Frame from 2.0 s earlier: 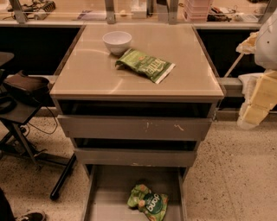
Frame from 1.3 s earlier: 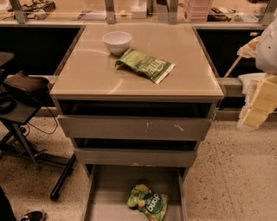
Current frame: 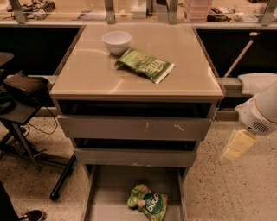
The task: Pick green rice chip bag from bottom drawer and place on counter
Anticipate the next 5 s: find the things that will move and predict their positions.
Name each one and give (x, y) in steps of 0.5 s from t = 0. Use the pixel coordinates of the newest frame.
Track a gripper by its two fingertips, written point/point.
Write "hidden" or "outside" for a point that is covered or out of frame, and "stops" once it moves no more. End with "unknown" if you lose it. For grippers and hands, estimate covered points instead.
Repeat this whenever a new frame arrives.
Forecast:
robot gripper: (222, 161)/(235, 108) (206, 181)/(224, 130) (169, 206)/(190, 162) (141, 219)/(165, 179) (139, 219)/(165, 177) (150, 219)/(182, 179) (161, 219)/(198, 180) (158, 219)/(195, 179) (152, 219)/(182, 182) (151, 219)/(174, 187) (154, 219)/(176, 191)

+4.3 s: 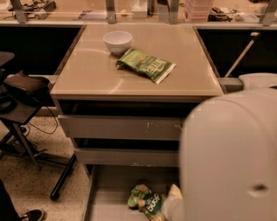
robot gripper: (149, 219)/(174, 185) (153, 219)/(175, 190) (157, 219)/(177, 195) (155, 219)/(171, 200) (147, 219)/(161, 202) (141, 219)/(155, 202) (133, 219)/(145, 195) (132, 219)/(144, 190) (129, 217)/(144, 178) (129, 218)/(144, 179) (129, 219)/(144, 181)

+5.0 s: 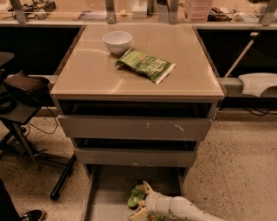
green rice chip bag: (148, 202) (148, 202) (148, 202) (148, 202) (148, 202) (148, 202) (148, 203) (148, 204) (146, 207) (146, 208) (152, 203)
robot gripper: (129, 219)/(144, 181) (130, 218)/(145, 181) (131, 217)/(147, 181) (132, 216)/(148, 181) (131, 216)/(147, 183) (130, 216)/(147, 185) (131, 217)/(145, 187) (131, 216)/(142, 189) (132, 211)/(139, 192) (134, 209)/(140, 196) (142, 200)/(148, 190)

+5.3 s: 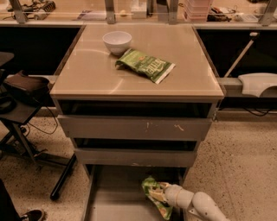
green rice chip bag: (158, 197) (167, 188) (176, 179) (193, 166) (212, 150) (228, 144) (239, 127) (243, 99) (238, 54) (232, 21) (223, 12)
robot gripper: (149, 192)/(156, 183) (158, 182)/(166, 174) (168, 171)/(176, 164) (184, 157)/(194, 151) (201, 140)/(215, 133) (215, 133)/(233, 126) (227, 117)/(248, 110) (230, 86)/(253, 80) (223, 35)/(247, 32) (215, 0)/(239, 0) (206, 0)/(228, 0)

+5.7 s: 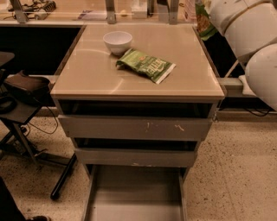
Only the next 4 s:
green rice chip bag: (210, 1) (197, 3) (183, 5) (169, 11) (161, 31) (156, 44) (155, 51) (156, 55) (157, 59)
robot gripper: (193, 0)/(213, 0) (180, 0)/(198, 0) (166, 0)/(183, 0) (152, 2)/(168, 0) (148, 23)/(163, 10) (145, 34)/(160, 23) (143, 38)/(160, 26) (143, 38)/(164, 25) (142, 38)/(167, 23)

